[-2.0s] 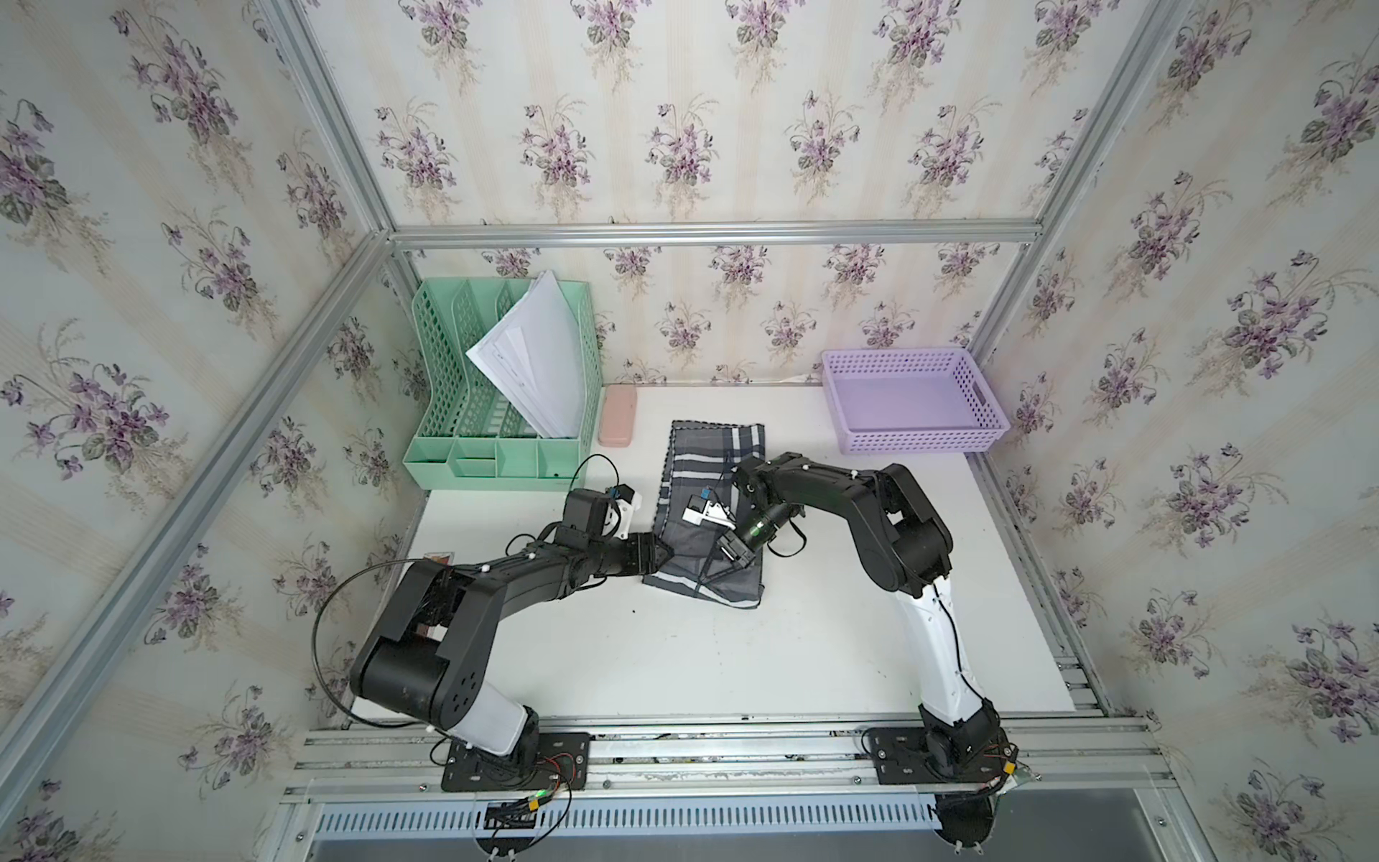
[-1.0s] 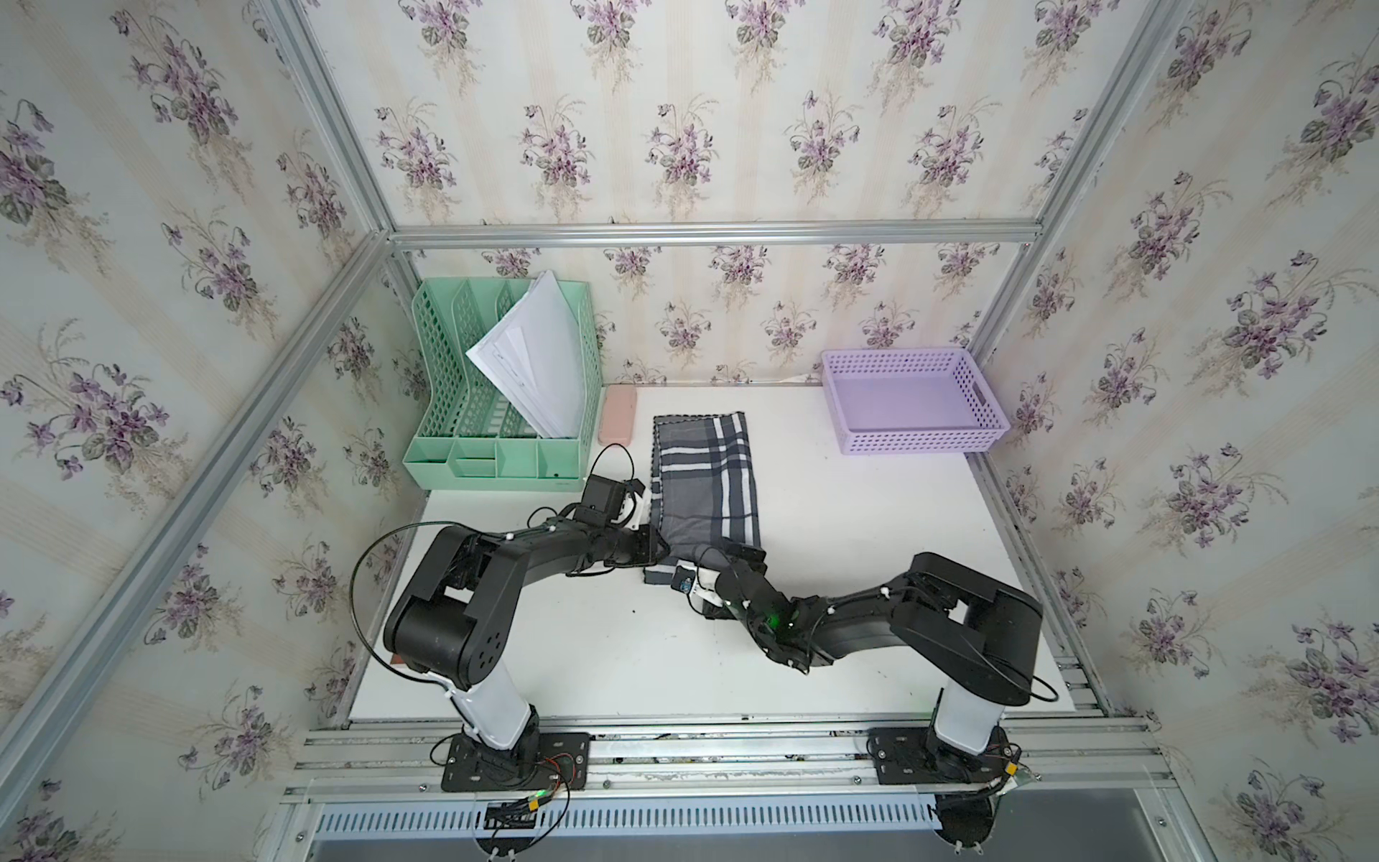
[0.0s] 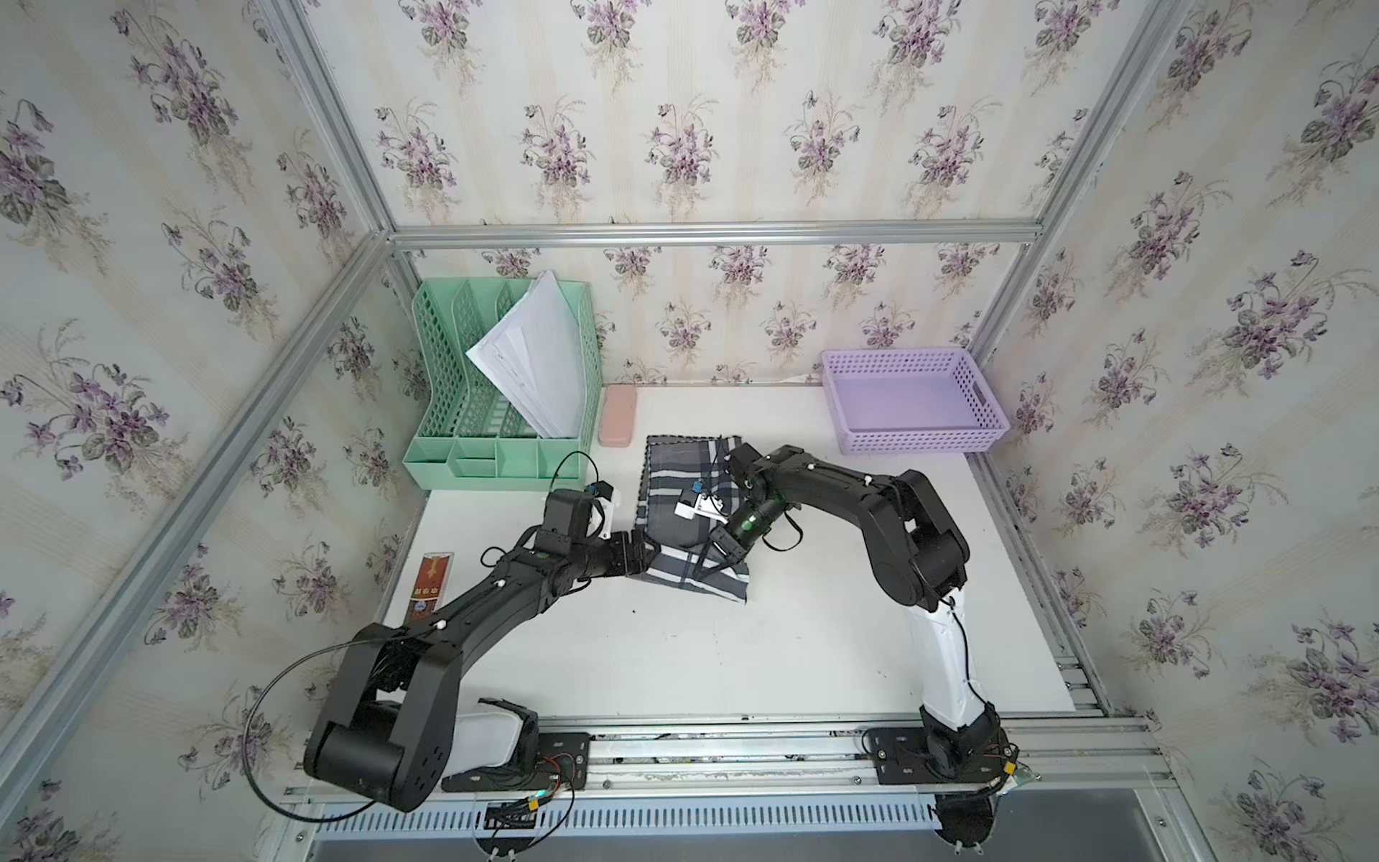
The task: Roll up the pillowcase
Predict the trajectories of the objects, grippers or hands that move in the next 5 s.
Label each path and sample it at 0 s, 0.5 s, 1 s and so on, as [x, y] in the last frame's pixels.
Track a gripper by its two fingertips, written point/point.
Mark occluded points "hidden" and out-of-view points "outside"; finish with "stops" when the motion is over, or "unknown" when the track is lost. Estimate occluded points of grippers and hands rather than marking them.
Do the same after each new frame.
grey striped pillowcase: [694, 517] [692, 517] [689, 516] [689, 513] [690, 512] [690, 528] [687, 528] [684, 525] [682, 521] [677, 529] [665, 557]
robot's left gripper: [624, 552]/[659, 548] [635, 559]/[655, 556] [634, 554]/[655, 551] [633, 555]/[654, 551] [615, 543]/[650, 536] [613, 547]/[648, 540] [623, 558]/[656, 553] [631, 557]/[650, 553] [627, 556]/[647, 551] [615, 550]/[651, 542] [590, 557]/[632, 546]
robot's right gripper: [696, 576]/[697, 576] [690, 566]/[707, 554] [699, 604]/[715, 548] [693, 605]/[705, 553] [687, 577]/[688, 572] [685, 587]/[686, 585] [693, 573]/[694, 574] [688, 552]/[706, 543] [689, 611]/[699, 558] [684, 571]/[684, 570] [679, 593]/[680, 590]

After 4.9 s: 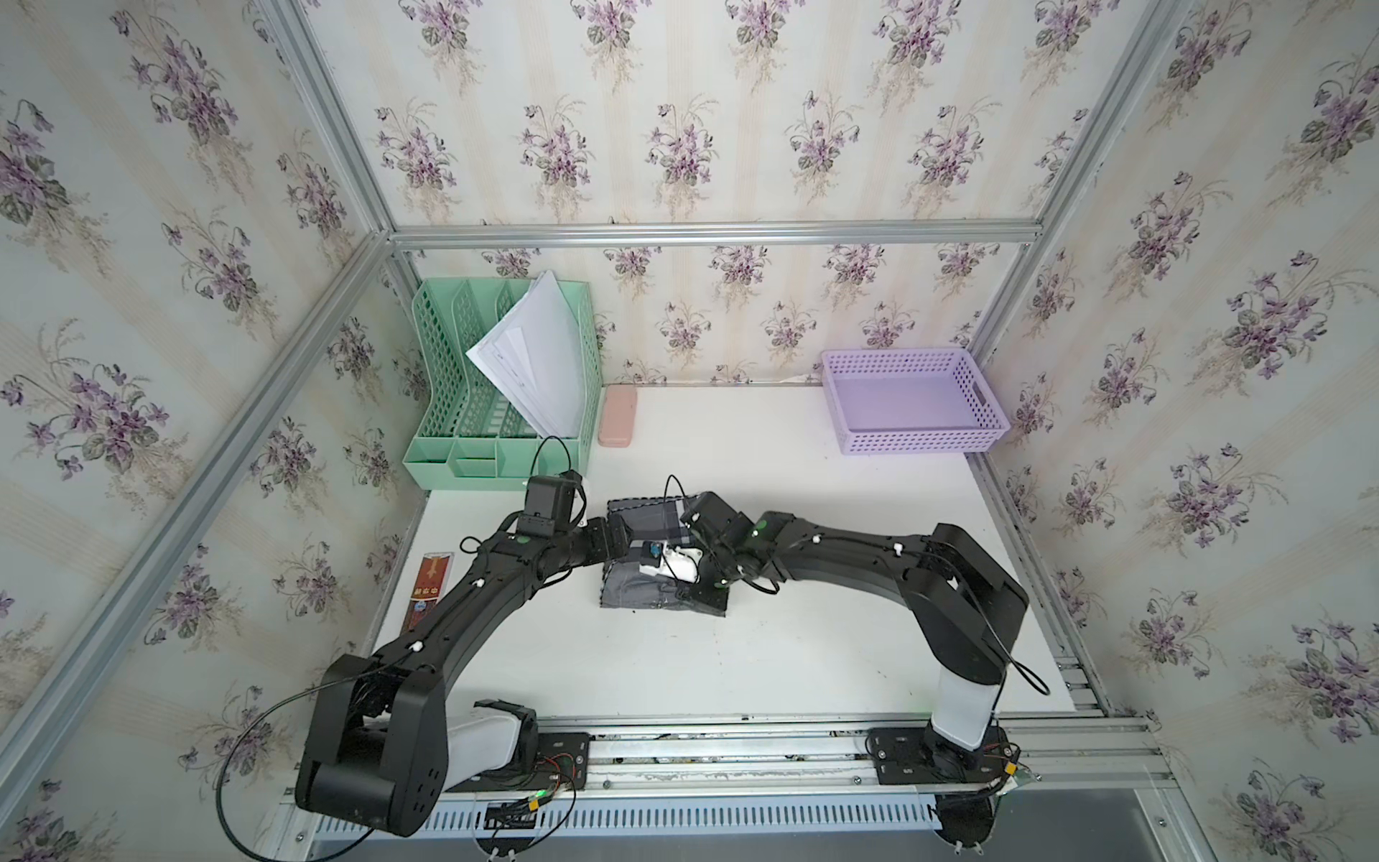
grey striped pillowcase: [666, 556] [664, 560] [657, 554] [657, 550] [645, 555] [657, 564] [657, 559] [656, 555] [653, 563] [648, 578] [645, 583]
robot's left gripper: [589, 545]/[631, 534] [606, 576]/[633, 568] [608, 570]/[627, 564] [604, 569]/[626, 562] [588, 555]/[629, 539] [596, 581]/[631, 566] [606, 569]/[625, 560] [606, 568]/[627, 559] [576, 558]/[616, 538] [586, 580]/[619, 560] [590, 579]/[613, 566]
robot's right gripper: [679, 596]/[679, 591] [677, 597]/[678, 595] [674, 614]/[690, 558] [671, 597]/[676, 559] [664, 579]/[664, 575] [671, 581]/[672, 580] [673, 586]/[693, 547] [668, 612]/[676, 558] [659, 567]/[660, 564] [658, 587]/[660, 584] [657, 608]/[676, 554]

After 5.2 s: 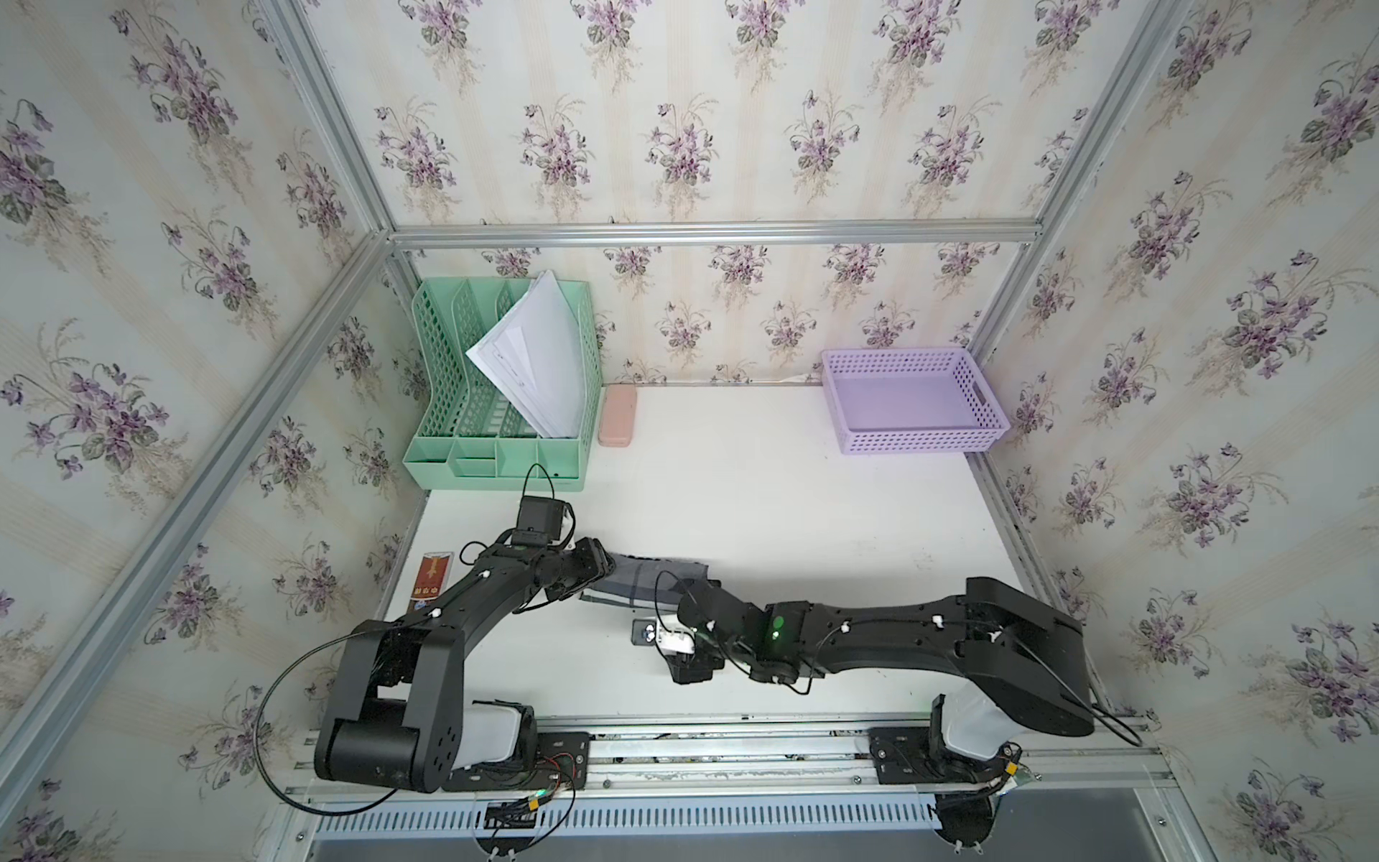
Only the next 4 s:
grey striped pillowcase: [644, 584] [644, 582] [651, 570] [718, 512] [848, 393] [910, 365] [897, 389] stops
robot's left gripper: [590, 577]/[613, 564] [588, 575]/[613, 562] [588, 569]/[615, 555] [538, 529]/[582, 504] [539, 547]/[583, 520] [537, 553]/[582, 526] [542, 554]/[585, 527] [504, 517]/[555, 494] [500, 535]/[552, 525]
robot's right gripper: [666, 653]/[671, 590] [649, 629]/[650, 577] [632, 587]/[633, 579] [691, 519]/[692, 515] [830, 368]/[832, 365] [899, 346]/[901, 343] [878, 391]/[901, 369] [873, 379]/[922, 361] [891, 498]/[944, 509]

